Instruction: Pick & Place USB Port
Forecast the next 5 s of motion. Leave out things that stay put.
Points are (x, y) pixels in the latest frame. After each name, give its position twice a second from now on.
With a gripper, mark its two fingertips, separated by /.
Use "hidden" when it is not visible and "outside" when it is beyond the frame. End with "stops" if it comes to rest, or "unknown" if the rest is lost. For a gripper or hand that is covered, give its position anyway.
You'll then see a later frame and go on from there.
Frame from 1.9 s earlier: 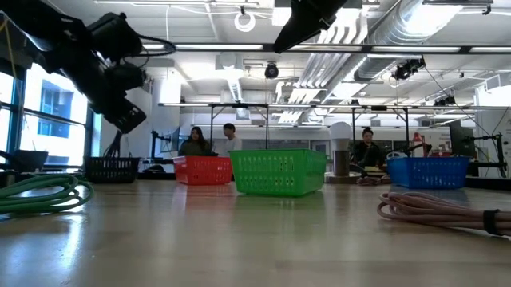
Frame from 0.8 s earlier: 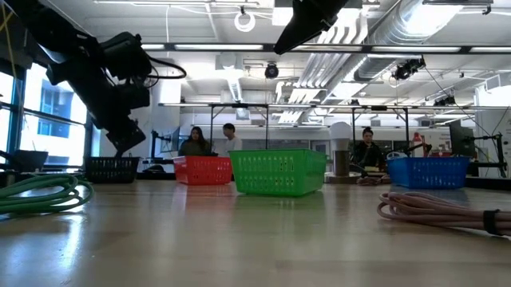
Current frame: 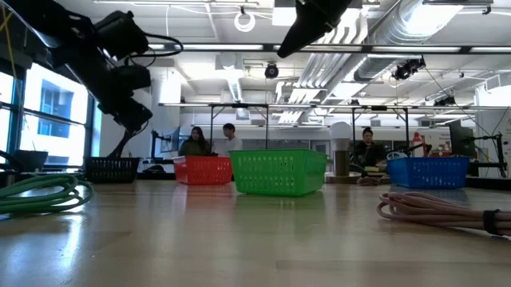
black USB cable: (122, 149) (110, 158) (112, 159) (119, 161) (121, 162) (121, 162) (121, 162) (121, 162) (121, 162) (126, 162) (137, 163)
black plastic basket: (113, 170) (111, 170) (111, 170) (111, 170) (111, 170) (111, 170) (111, 170) (111, 170) (111, 170) (115, 170) (125, 170)
green USB cable: (54, 188) (54, 188) (54, 188) (54, 188) (54, 188) (54, 188) (54, 188) (54, 188) (54, 188) (57, 187) (63, 183)
robot's left gripper: (134, 121)/(138, 125) (111, 134)/(114, 138) (112, 131)/(119, 140) (129, 121)/(136, 126) (109, 126)/(119, 125) (56, 131)/(76, 134) (45, 144)/(67, 150) (49, 148)/(66, 156) (53, 168)/(72, 173) (39, 180)/(57, 184) (50, 183)/(51, 183)
robot's right gripper: (281, 55)/(283, 55) (282, 55)/(284, 56) (282, 55)/(283, 56) (285, 58)/(286, 58) (288, 59)/(288, 60) (288, 58)/(288, 60) (292, 61)/(292, 63) stops

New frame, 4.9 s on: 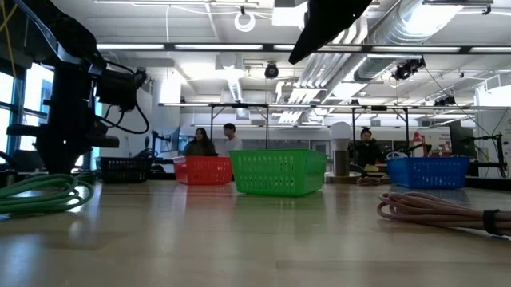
green USB cable: (64, 183) (61, 181) (79, 156) (130, 99) (195, 22) (201, 1) (202, 1) (203, 0) (225, 1) (280, 38) (270, 77)
robot's left gripper: (50, 183)/(52, 183) (54, 175)/(55, 176) (49, 170)/(50, 170) (141, 104)/(141, 104) outside outside outside outside outside (212, 7)/outside (205, 17)/outside
robot's right gripper: (294, 59)/(293, 61) (294, 59)/(293, 61) (296, 60)/(295, 62) (284, 45)/(282, 50) (259, 2)/(256, 12) outside outside outside outside (284, 21)/(284, 22) (270, 74)/(270, 75)

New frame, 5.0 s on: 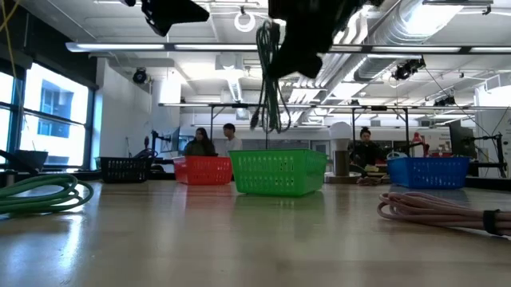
green USB cable: (270, 77) (283, 116) (280, 162) (278, 172) stops
robot's left gripper: (205, 17)/outside (203, 22)/(194, 2) (204, 23)/(195, 3) (200, 30)/(191, 12) (200, 30)/(191, 12) (200, 36)/(193, 22) (199, 38)/(192, 24) (198, 40)/(191, 26) stops
robot's right gripper: (270, 74)/(270, 75) (281, 122)/(281, 123) (281, 110)/(280, 123) (319, 62)/(315, 66) (348, 94)/(343, 91) (365, 140)/(358, 138) (373, 159)/(366, 157) (377, 169)/(371, 167) (378, 172)/(373, 171) (390, 170)/(384, 169) (411, 164)/(406, 164)

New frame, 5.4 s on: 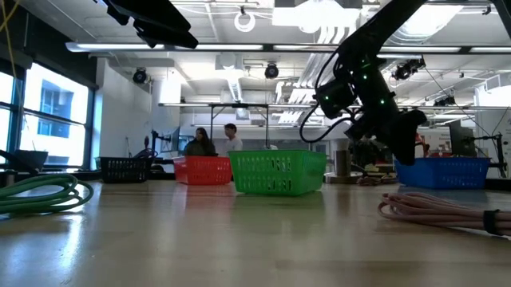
robot's right gripper: (414, 162)/(408, 161) (382, 171)/(374, 170) (375, 172)/(367, 170) (383, 190)/(375, 189) (386, 184)/(381, 182) (400, 167)/(400, 167) (373, 110)/(373, 110) (385, 95)/(385, 95) (386, 131)/(386, 131) (384, 136)/(384, 136) (380, 141)/(380, 141)

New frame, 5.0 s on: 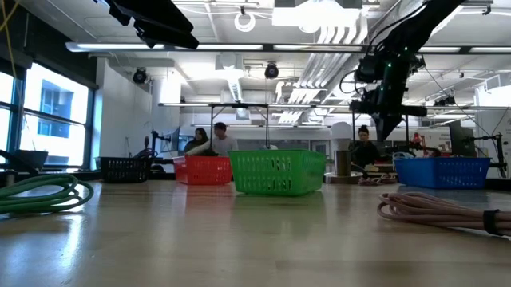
blue plastic basket: (442, 173) (442, 173) (442, 173) (442, 173) (442, 173) (442, 173) (442, 173) (447, 173) (463, 173) stops
light blue USB cable: (419, 165) (419, 165) (419, 165) (419, 165) (419, 165) (419, 165) (419, 165) (424, 165) (433, 165) stops
robot's left gripper: (196, 44)/(190, 31) (192, 48)/(186, 35) (190, 52)/(183, 39) (189, 52)/(183, 39) (190, 52)/(183, 38) (190, 52)/(183, 38) (189, 52)/(183, 38) stops
robot's right gripper: (380, 141)/(380, 141) (379, 157)/(379, 157) (385, 158)/(385, 158) (391, 158)/(391, 158) (381, 157)/(381, 157) (393, 157)/(393, 157) (396, 158)/(396, 157) (402, 161)/(402, 161) (417, 159)/(417, 159) (400, 162)/(400, 162) (395, 163)/(395, 163)

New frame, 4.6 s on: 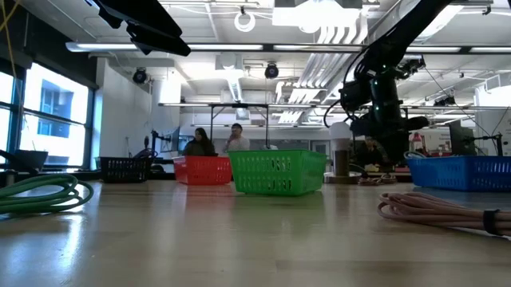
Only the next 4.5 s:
robot's left gripper: (187, 51)/(179, 36) (188, 51)/(179, 36) (188, 51)/(179, 36) (188, 51)/(179, 36) (187, 51)/(179, 36) (187, 51)/(179, 36) (187, 51)/(179, 36) (187, 52)/(179, 36) (183, 61)/(175, 46) (182, 60)/(173, 44)
robot's right gripper: (398, 163)/(398, 163) (394, 163)/(395, 163) (387, 164)/(396, 161) (387, 164)/(397, 162) (386, 172)/(396, 170) (384, 174)/(393, 172) (383, 175)/(392, 173) (384, 174)/(394, 172) (387, 176)/(397, 173) (385, 180)/(395, 177)

